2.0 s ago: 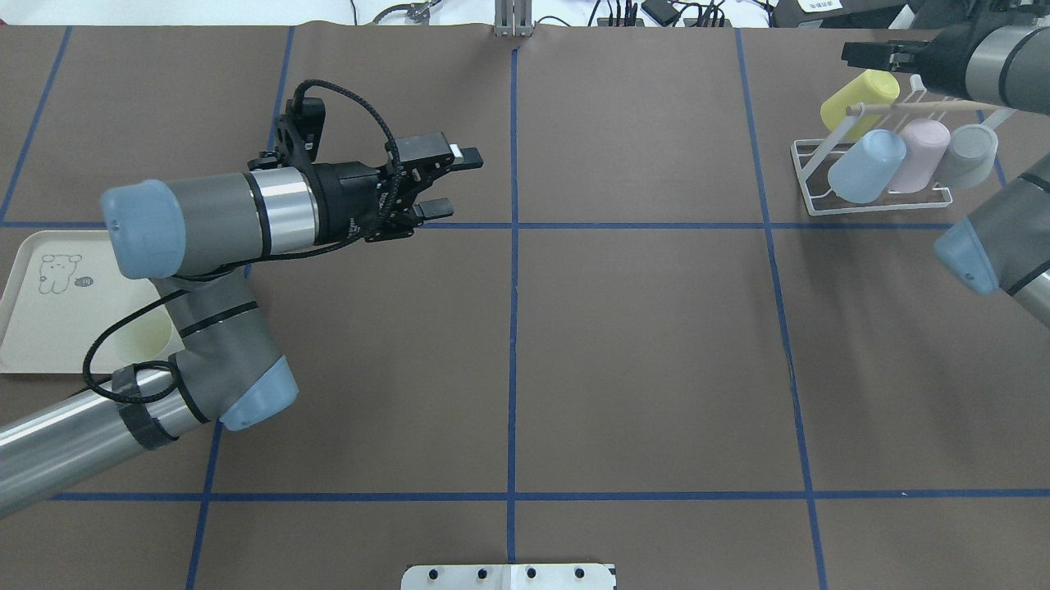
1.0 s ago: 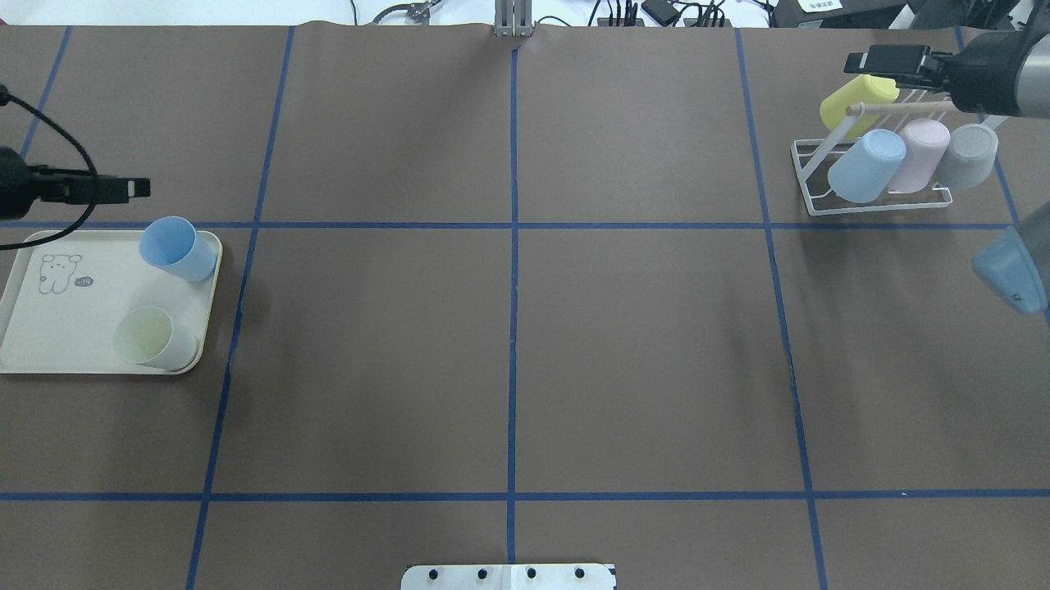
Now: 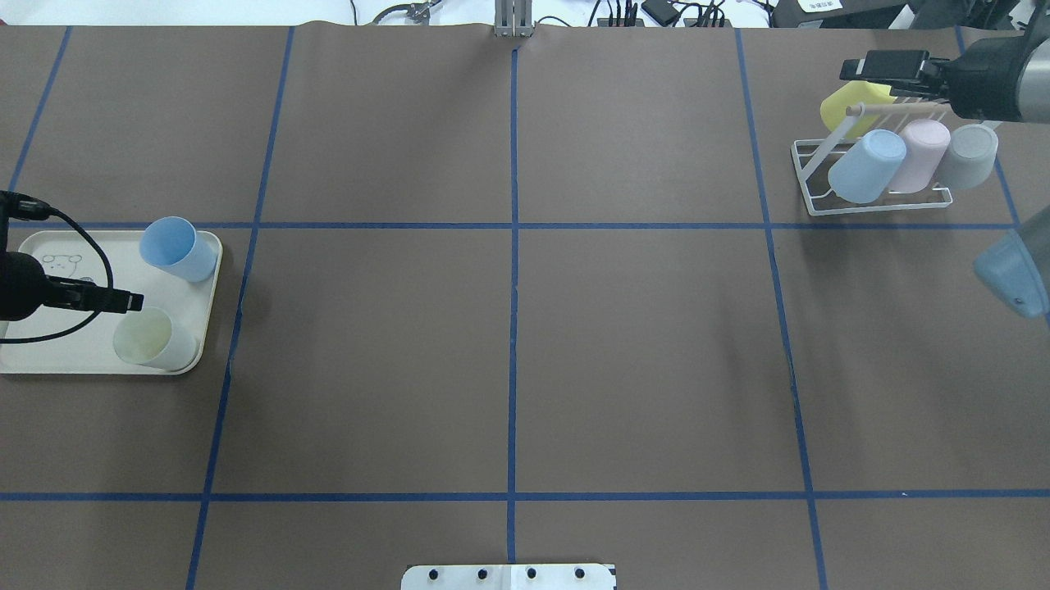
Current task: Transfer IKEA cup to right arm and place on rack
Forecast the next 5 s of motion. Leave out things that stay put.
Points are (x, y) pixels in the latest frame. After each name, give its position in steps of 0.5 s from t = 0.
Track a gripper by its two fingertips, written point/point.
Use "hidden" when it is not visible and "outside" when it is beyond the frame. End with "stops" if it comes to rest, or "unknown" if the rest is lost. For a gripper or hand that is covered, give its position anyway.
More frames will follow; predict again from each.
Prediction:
cream white cup: (154, 339) (154, 339) (155, 336) (168, 316) (246, 241) (355, 170) (420, 113) (473, 78) (502, 86) (528, 105) (546, 116)
robot's left gripper: (86, 291)/(140, 302) (105, 312)/(156, 323) (135, 324)/(146, 327) (136, 317)/(138, 317) (214, 247)/(215, 247) (335, 180)/(336, 179) (409, 120)/(410, 118) (455, 108)/(456, 106) (483, 114)/(483, 112) (506, 141)/(507, 139) (523, 146)/(523, 144)
robot's right gripper: (843, 72)/(889, 87) (843, 73)/(889, 88) (843, 72)/(889, 88) (839, 68)/(886, 84) (807, 57)/(849, 84) (719, 44)/(748, 98) (635, 79)/(650, 150) (592, 79)/(593, 162) (582, 64)/(575, 152) stops

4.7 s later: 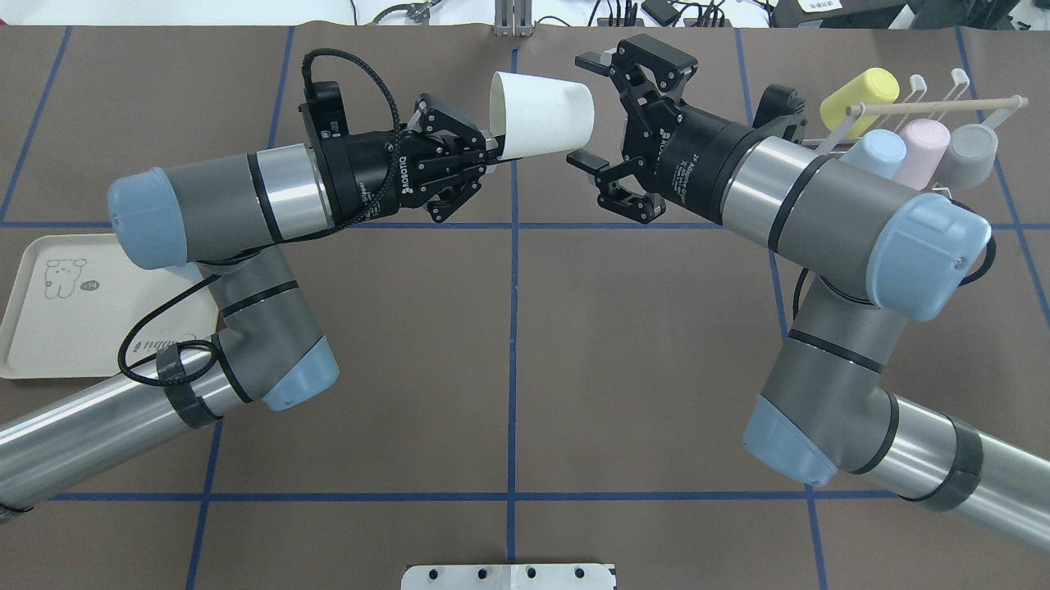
cream white cup: (541, 115) (550, 118) (556, 120) (558, 120) (569, 116) (642, 92) (760, 58) (861, 38) (893, 39) (924, 41) (934, 48)
robot's left gripper: (518, 146)/(518, 144) (527, 148)/(527, 146) (532, 152)/(533, 150) (534, 155)/(534, 150) (517, 184)/(522, 120) (500, 187)/(505, 115) (497, 187)/(502, 117) (495, 190)/(500, 120) stops
robot's right gripper: (581, 63)/(573, 151) (582, 64)/(575, 152) (581, 70)/(575, 149) (579, 80)/(574, 140) (583, 77)/(578, 138) (671, 54)/(668, 109) (771, 14)/(792, 50) outside/(916, 8) outside/(980, 6) (931, 2)/(975, 9) (931, 11)/(974, 17)

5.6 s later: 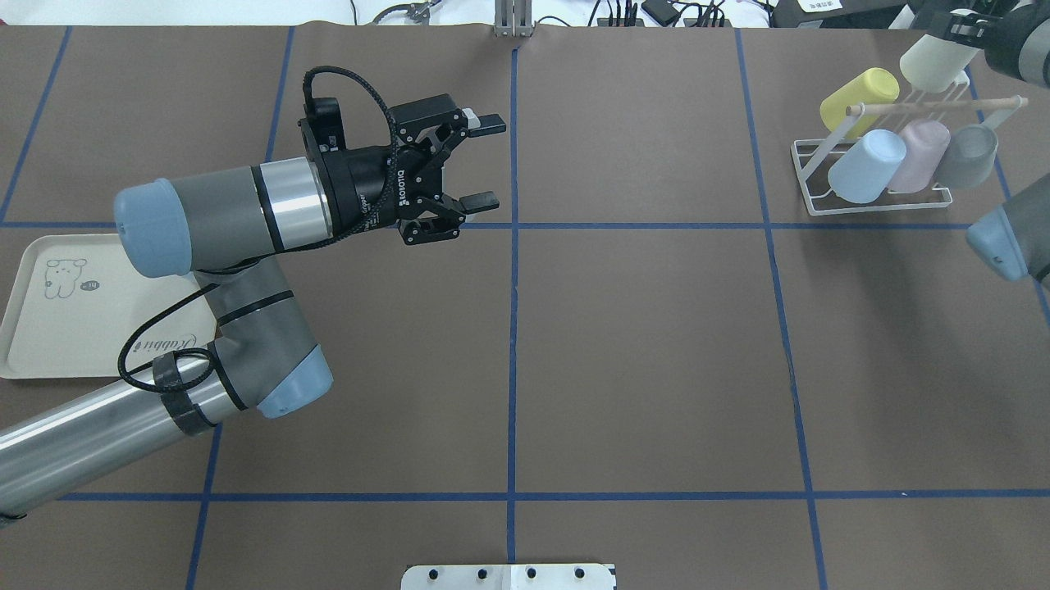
cream white cup: (938, 59) (940, 64) (939, 67) (927, 80) (910, 92) stops
robot's left gripper: (496, 195)/(501, 126) (496, 195)/(501, 126) (496, 195)/(502, 126) (496, 196)/(501, 126) (495, 195)/(501, 126) (449, 181)/(458, 124) (265, 128)/(285, 95) (142, 96)/(186, 92) (102, 152)/(154, 155) (121, 219)/(171, 222) (137, 247)/(182, 250)
robot's right gripper: (935, 22)/(978, 29) (937, 27)/(979, 34) (935, 31)/(977, 37) (922, 44)/(963, 50) (902, 55)/(960, 62) (877, 40)/(935, 48) (830, 33)/(881, 54) (784, 66)/(828, 94) (763, 90)/(806, 120) (752, 103)/(795, 132) (751, 109)/(793, 137)

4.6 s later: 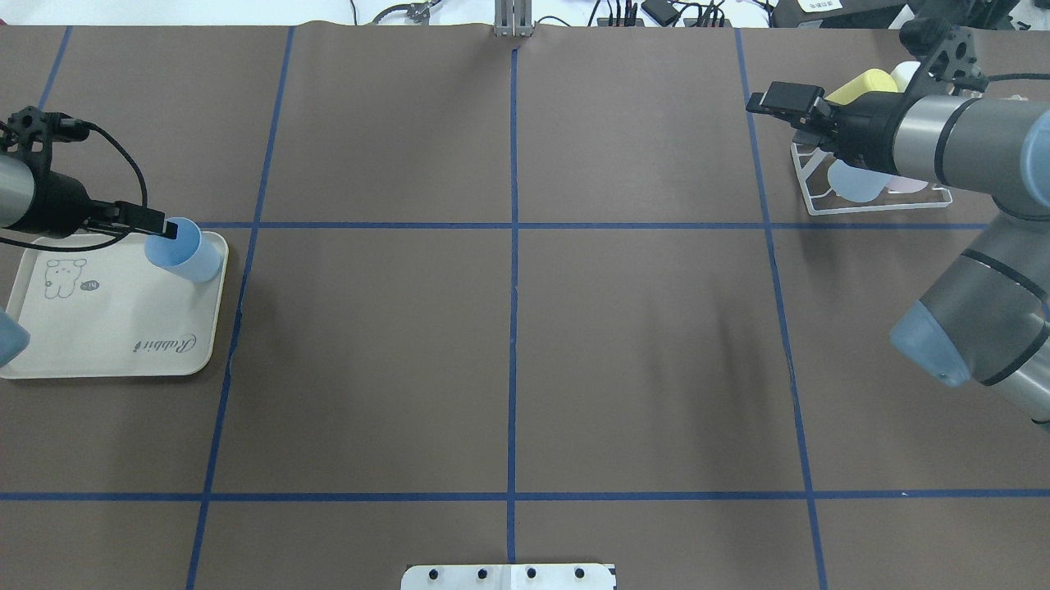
light blue cup: (184, 251) (185, 250) (186, 249) (192, 224) (274, 156) (463, 129) (526, 115) (552, 105) (556, 101) (561, 100) (566, 99)
robot's left gripper: (126, 229)/(176, 231) (139, 248)/(183, 251) (162, 253)/(173, 254) (164, 227)/(165, 227) (253, 165)/(254, 164) (447, 152)/(448, 151) (514, 142)/(514, 140) (532, 134)/(533, 133) (536, 131)/(536, 128) (541, 132)/(542, 130) (548, 131)/(549, 129)
robot's right gripper: (751, 105)/(794, 134) (750, 109)/(793, 138) (751, 113)/(794, 141) (748, 109)/(791, 138) (726, 94)/(759, 141) (671, 80)/(689, 151) (607, 67)/(612, 154) (593, 55)/(591, 148) (601, 47)/(591, 143) stops

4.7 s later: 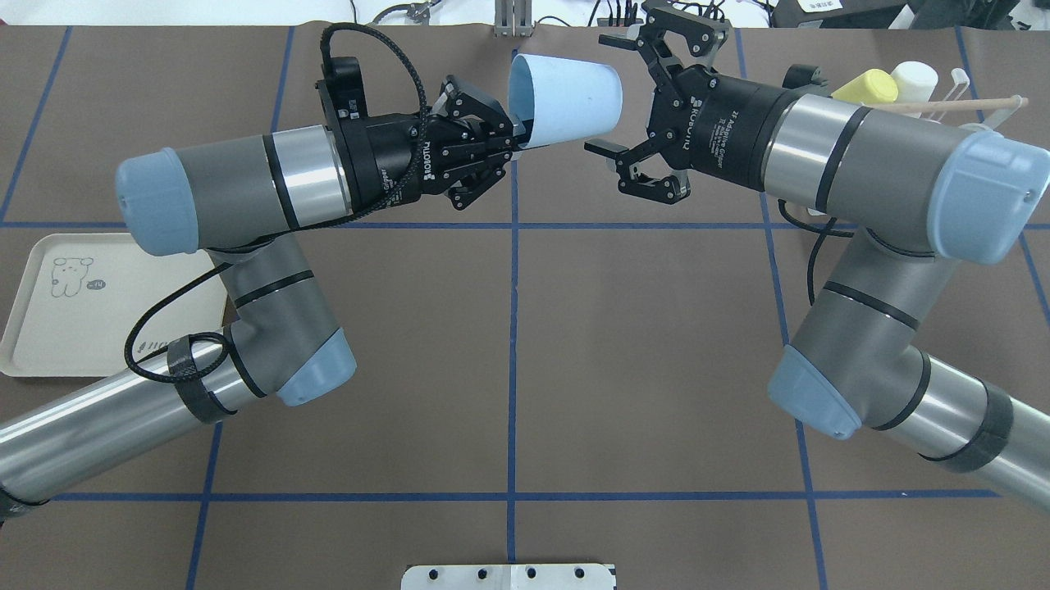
light blue cup: (564, 100) (567, 99) (570, 98) (573, 97) (582, 98) (600, 98) (692, 71) (844, 25) (935, 11) (972, 17) (982, 27)
robot's left gripper: (545, 132)/(546, 130) (549, 130)/(549, 127) (551, 129)/(551, 127) (553, 129)/(553, 126) (552, 130)/(552, 127) (536, 155)/(544, 97) (518, 163)/(529, 92) (511, 169)/(522, 101) (510, 171)/(521, 103) (506, 175)/(518, 108) (505, 178)/(516, 112)
robot's right gripper: (603, 44)/(591, 140) (603, 44)/(590, 140) (602, 45)/(589, 141) (600, 47)/(587, 141) (593, 62)/(585, 128) (599, 58)/(592, 124) (708, 30)/(712, 84) outside/(876, 9) outside outside outside

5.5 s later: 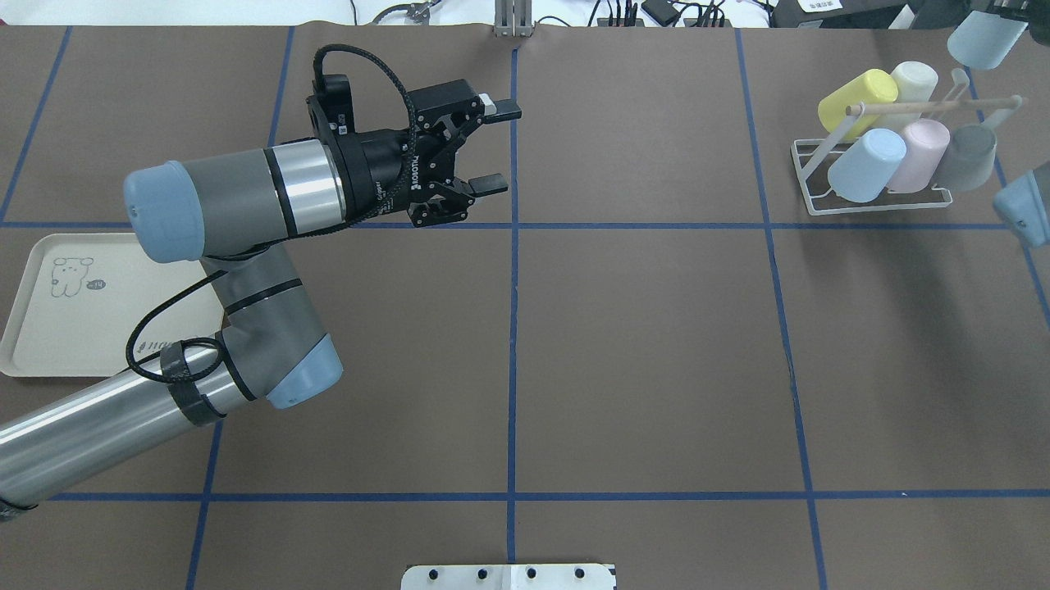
light blue cup: (986, 38) (987, 43) (980, 56) (975, 65) (967, 78) (954, 88) (946, 90) stops
robot's left gripper: (504, 178)/(516, 112) (504, 178)/(516, 112) (505, 178)/(516, 112) (505, 178)/(516, 112) (505, 178)/(516, 111) (500, 169)/(512, 104) (423, 165)/(451, 132) (241, 108)/(281, 107) (47, 56)/(104, 85) outside outside
robot's right gripper: outside/(1025, 6) (982, 5)/(1027, 11) (974, 19)/(1018, 25) (968, 30)/(1012, 35) (962, 40)/(1006, 45) (947, 47)/(1009, 53) (960, 31)/(1019, 37) outside outside outside outside

